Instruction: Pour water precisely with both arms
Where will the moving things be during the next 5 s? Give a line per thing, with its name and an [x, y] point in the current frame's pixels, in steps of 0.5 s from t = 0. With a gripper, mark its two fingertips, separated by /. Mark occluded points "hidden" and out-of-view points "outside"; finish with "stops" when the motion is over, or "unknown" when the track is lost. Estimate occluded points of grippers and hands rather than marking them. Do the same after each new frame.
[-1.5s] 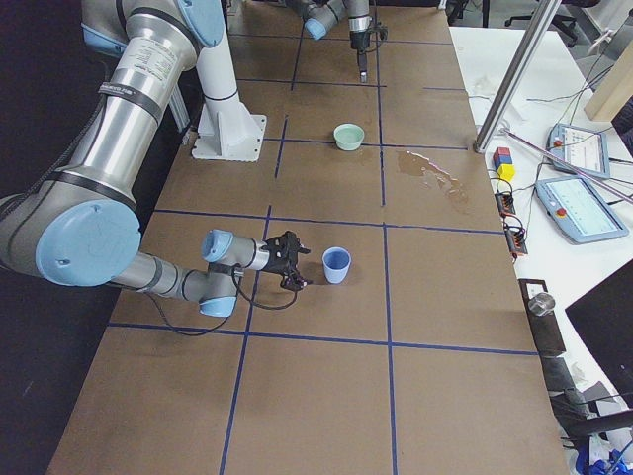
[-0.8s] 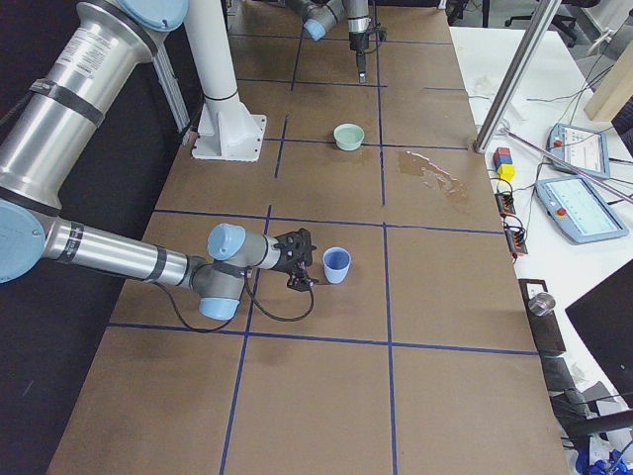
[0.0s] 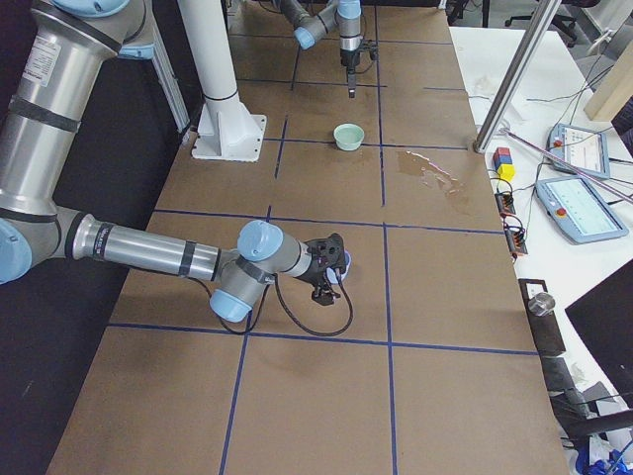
pale green bowl: [348, 137] [348, 137] [348, 137] [348, 137] [348, 137] [348, 137] [348, 136] [350, 135] [353, 127] [357, 112] [361, 99]
robot's left gripper: [355, 88]/[356, 98] [349, 100]/[353, 111] [345, 111]/[350, 123] [344, 117]/[348, 129] [344, 121]/[347, 129] [345, 124]/[347, 130] [346, 127]/[347, 131] [348, 130]/[348, 130] [356, 122]/[356, 122] [359, 106]/[359, 106] [363, 93]/[363, 93]
robot's right gripper: [335, 264]/[339, 296] [349, 271]/[355, 303] [349, 278]/[357, 311] [354, 273]/[361, 308] stops

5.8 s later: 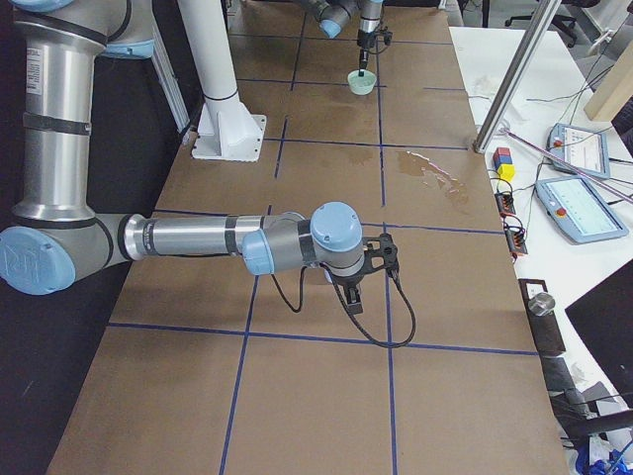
pale green bowl: [361, 82] [358, 72] [355, 61] [351, 56] [346, 55] stops
robot's left gripper: [365, 76]/[365, 77] [364, 65]/[364, 65] [362, 54]/[362, 54] [357, 49]/[357, 49] [353, 49]/[353, 49] [352, 49]/[352, 50] [352, 49]/[351, 50] [351, 49]/[351, 49] [351, 49]/[351, 49] [356, 41]/[354, 47] [371, 14]/[370, 21]

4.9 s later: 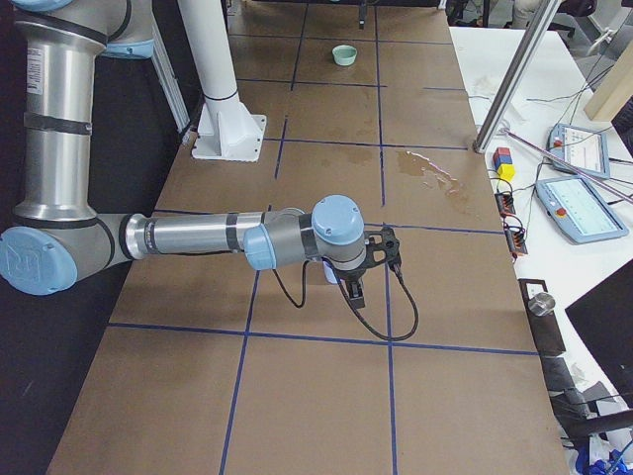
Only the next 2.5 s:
robot's left gripper: [368, 21]/[366, 28] outside outside outside outside outside
robot's right gripper: [352, 266]/[359, 301] [353, 264]/[358, 298] [353, 265]/[357, 299] [339, 278]/[341, 312] [332, 282]/[334, 317] [328, 283]/[330, 316]

